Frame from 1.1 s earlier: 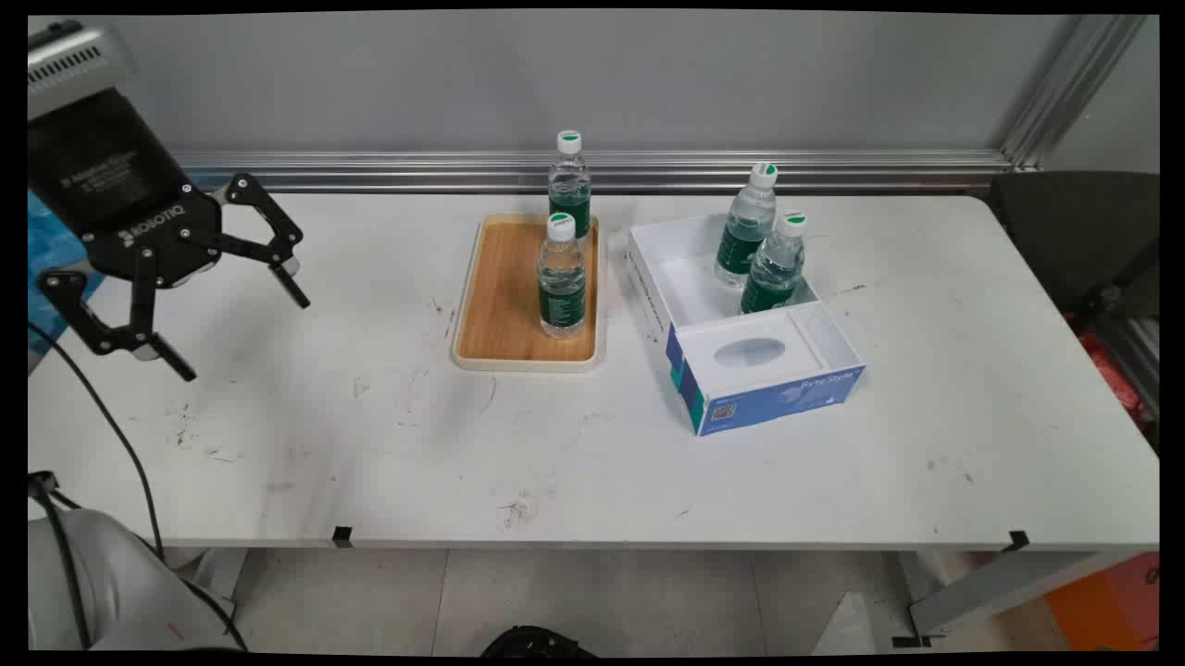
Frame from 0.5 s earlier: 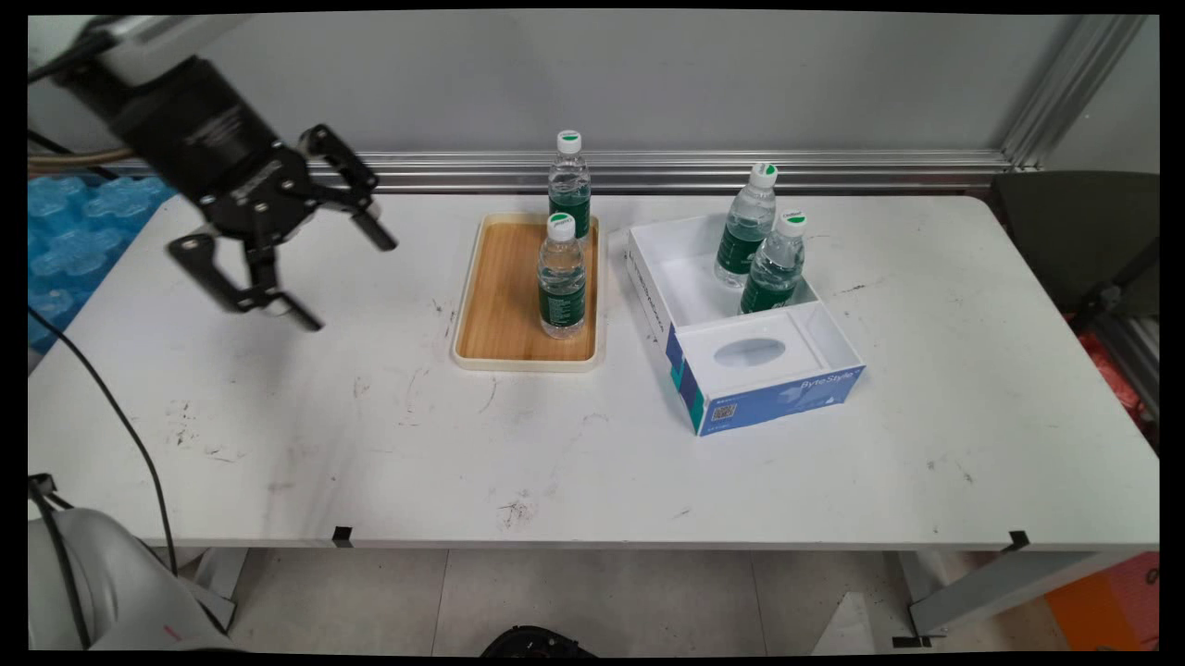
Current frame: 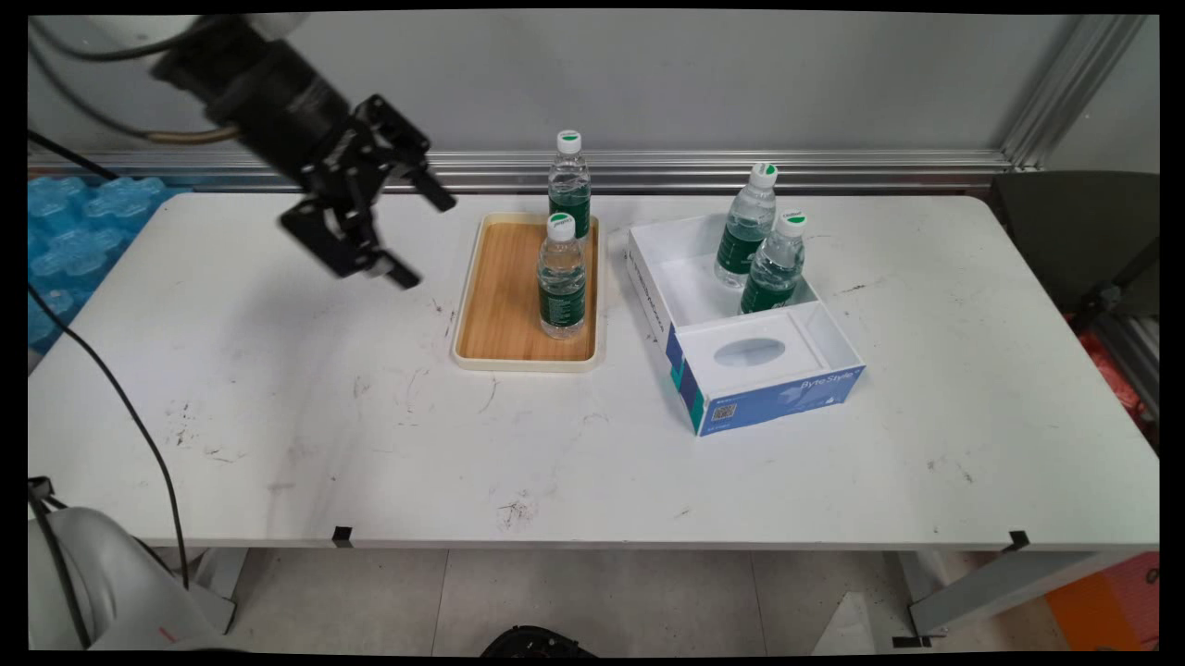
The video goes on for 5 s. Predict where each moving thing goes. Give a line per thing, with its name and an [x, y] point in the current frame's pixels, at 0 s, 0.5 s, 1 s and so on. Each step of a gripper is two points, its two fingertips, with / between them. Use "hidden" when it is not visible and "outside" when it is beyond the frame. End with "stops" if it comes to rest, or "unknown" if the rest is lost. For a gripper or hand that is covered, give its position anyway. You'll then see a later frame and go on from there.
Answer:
green-labeled water bottle: [746, 228] [746, 228] [746, 228] [746, 228] [746, 228] [746, 228] [749, 228] [748, 222] [742, 181] [736, 131] [681, 93]
black two-finger gripper: [415, 283]/[450, 205] [510, 231]/[509, 164] [586, 221]/[576, 161] [661, 214]/[643, 161] [717, 220]/[694, 170] [755, 237]/[733, 186] [769, 244]/[748, 192] [767, 234]/[751, 203] [761, 196]/[747, 171] [754, 152]/[741, 127] [702, 113]/[692, 92]

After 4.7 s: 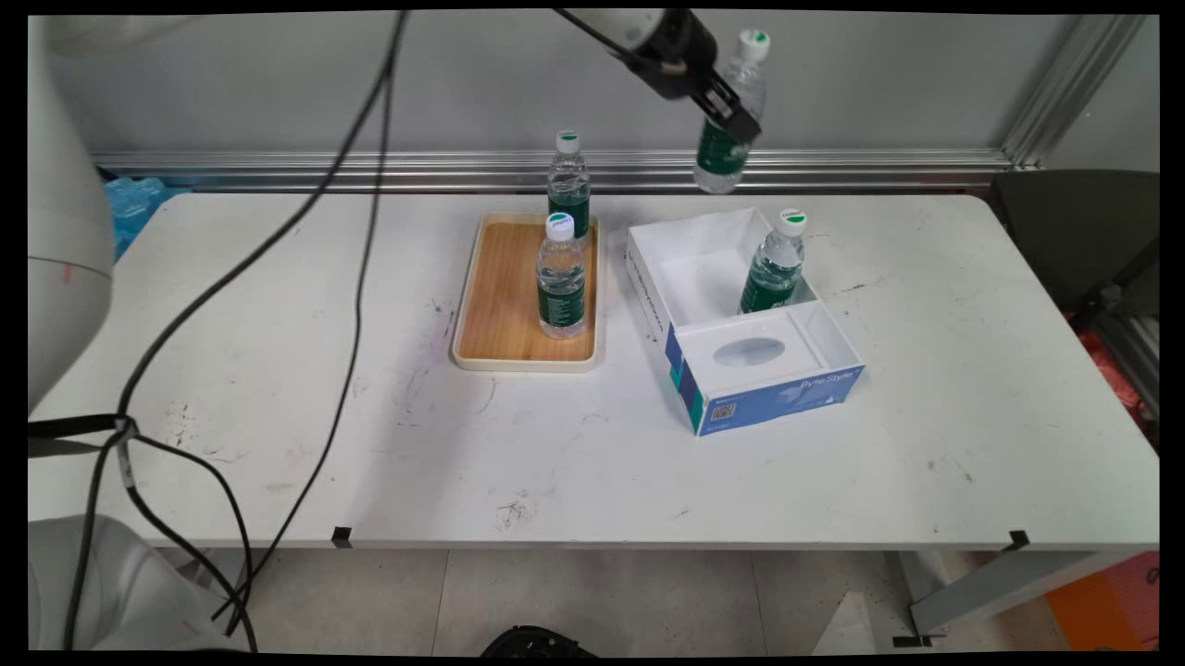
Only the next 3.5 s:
green-labeled water bottle: [733, 115] [655, 83] [559, 73] [492, 97] [466, 136] [480, 172] [503, 195] [507, 207]
black two-finger gripper: [752, 137]/[739, 113] [677, 101]/[669, 81] [580, 93]/[579, 73] [512, 119]/[515, 96] [484, 156]/[487, 133] [495, 192]/[497, 170] [512, 213]/[514, 192] [517, 226]/[518, 204]

